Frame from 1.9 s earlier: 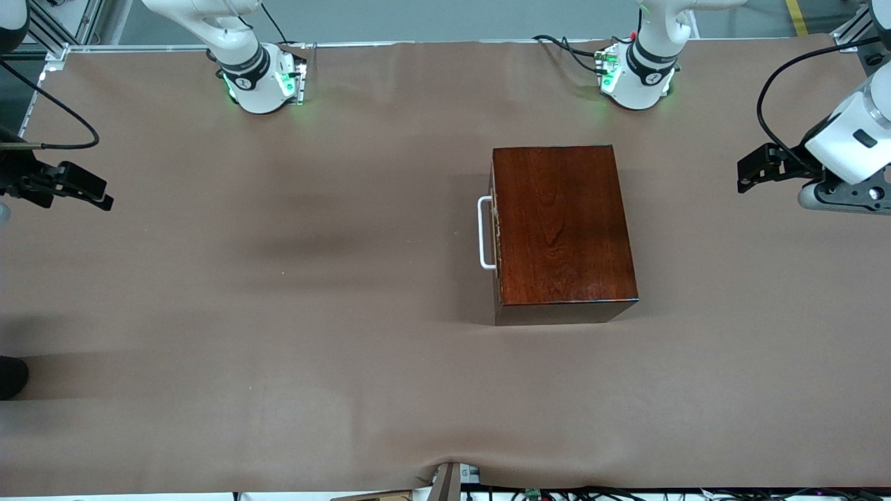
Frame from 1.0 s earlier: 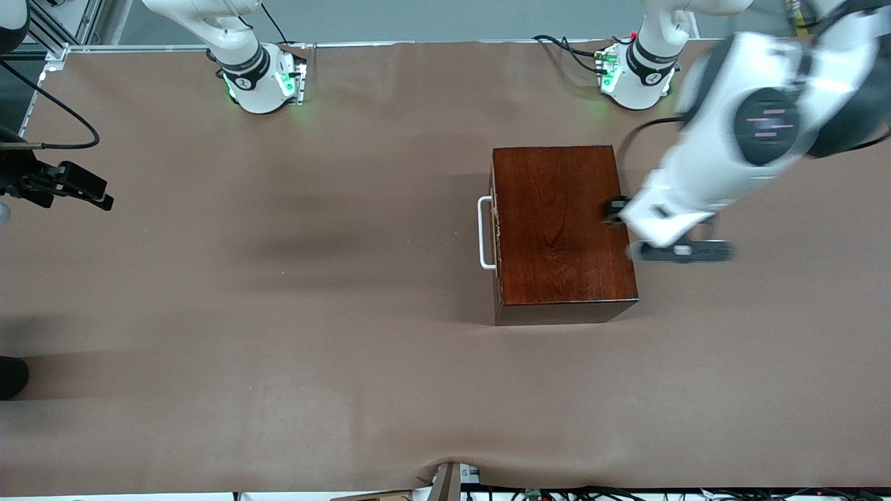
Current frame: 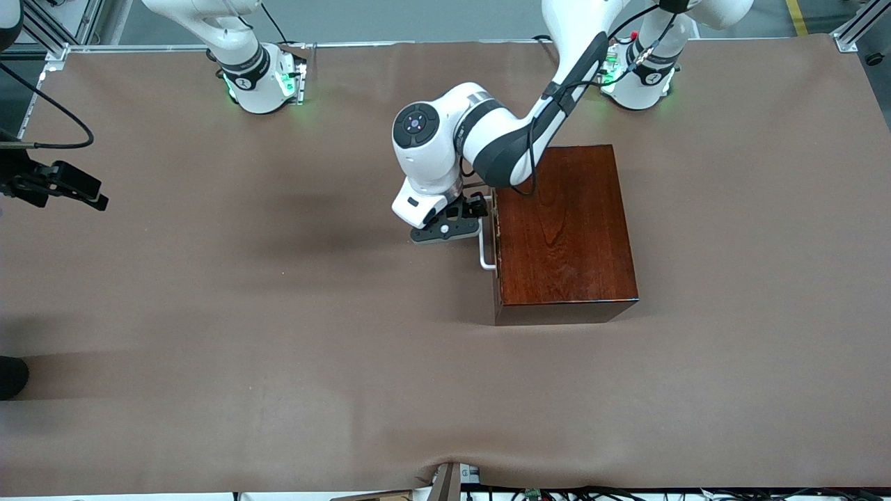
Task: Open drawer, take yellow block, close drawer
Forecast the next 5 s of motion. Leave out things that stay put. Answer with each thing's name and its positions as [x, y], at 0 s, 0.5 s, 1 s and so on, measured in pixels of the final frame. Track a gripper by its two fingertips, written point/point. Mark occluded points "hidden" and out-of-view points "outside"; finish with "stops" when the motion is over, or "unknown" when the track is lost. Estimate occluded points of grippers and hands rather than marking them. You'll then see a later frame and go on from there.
wooden drawer with white handle: [543, 232] [543, 232] [543, 232] [525, 234] [494, 234] [469, 235] [457, 235] stops
yellow block: hidden hidden hidden hidden [468, 260] [452, 260] [434, 262] stops
robot's left gripper: [432, 230]/[472, 224] [447, 230]/[485, 222] [445, 235]/[482, 226] [426, 242]/[464, 233] [391, 236]/[430, 232] [363, 230]/[403, 229] [351, 236]/[392, 235] [419, 284]/[464, 272] [583, 347]/[627, 326] [687, 306]/[739, 295] [734, 188]/[792, 188]
robot's right gripper: [48, 202]/[104, 205] [48, 202]/[103, 205] [46, 202]/[102, 206] [43, 204]/[99, 207] [36, 203]/[93, 207] [36, 203]/[93, 206] [37, 202]/[94, 205] [48, 200]/[102, 207] [191, 177]/[228, 209] [342, 176]/[354, 220] [399, 216]/[396, 260]

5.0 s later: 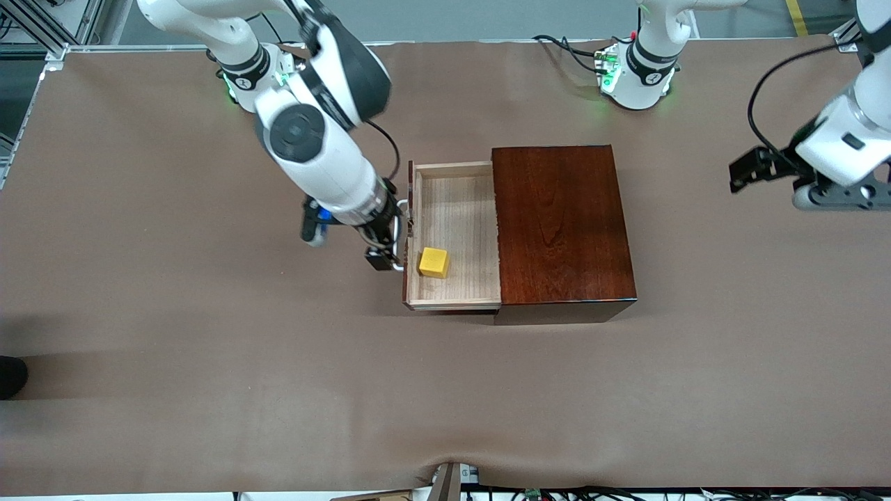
yellow block: [434, 262] [434, 262] [435, 262] [436, 263] [436, 260] [424, 238] [344, 238] [251, 262] [238, 293] [239, 314] [244, 320]
robot's left gripper: [735, 191]/[793, 191] [731, 179]/[791, 179] [744, 185]/[803, 184] [767, 175]/[827, 171] [764, 174]/[824, 171] [763, 174]/[824, 171] [764, 174]/[824, 171] [763, 175]/[823, 172] [752, 173]/[813, 172] [695, 187]/[751, 183] [587, 230]/[634, 216]
robot's right gripper: [396, 214]/[394, 259] [433, 229]/[429, 269] [439, 231]/[432, 270] [439, 241]/[432, 279] [439, 251]/[435, 273] [436, 220]/[433, 245] [323, 235]/[335, 259] [237, 257]/[257, 270] [227, 290]/[249, 291] [228, 318]/[249, 319] [235, 317]/[255, 319]

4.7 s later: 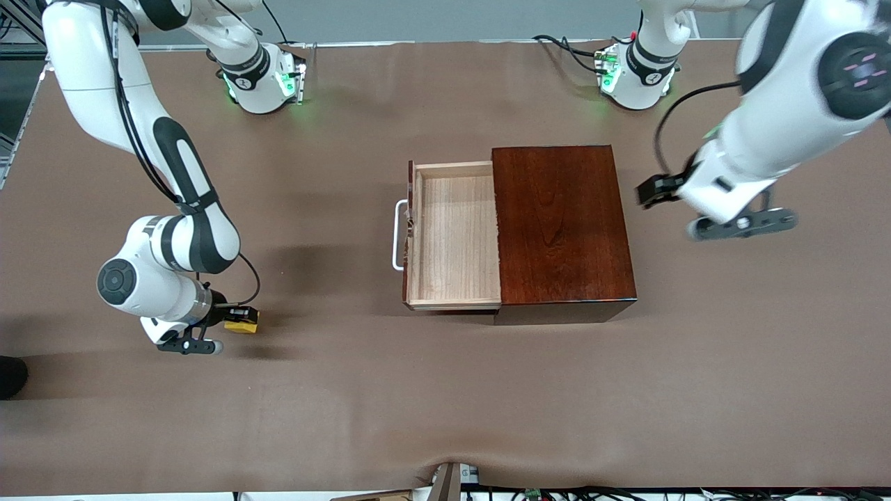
wooden drawer with white handle: [457, 235] [457, 235] [457, 235] [457, 235] [457, 235] [466, 235] [487, 235] [514, 234] [534, 233] [542, 233] [543, 232]
robot's left gripper: [650, 203]/[704, 197] [545, 258]/[585, 236] [470, 256]/[495, 220] [403, 261]/[414, 223] [388, 260]/[393, 224] [396, 253]/[401, 216] [408, 251]/[413, 214] [455, 259]/[456, 221] [487, 262]/[485, 223] [490, 260]/[488, 221] [519, 259]/[520, 214]
robot's right gripper: [232, 319]/[253, 320] [237, 316]/[257, 318] [224, 322]/[257, 327] [153, 298]/[196, 302] [57, 236]/[109, 237] [46, 188]/[101, 190] stops

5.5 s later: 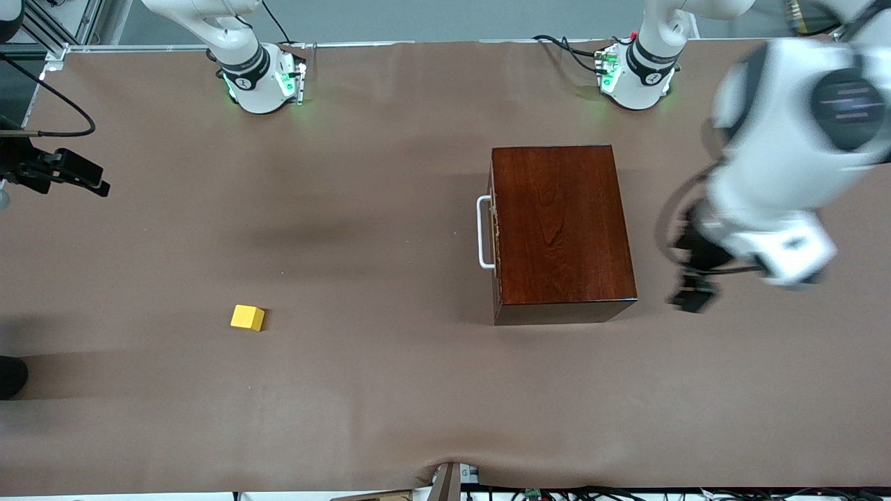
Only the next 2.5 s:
robot's left gripper: [676, 302]/[678, 249] [815, 257]/[829, 212] [799, 201]/[846, 181] [759, 169]/[820, 169] [751, 164]/[812, 167] unknown

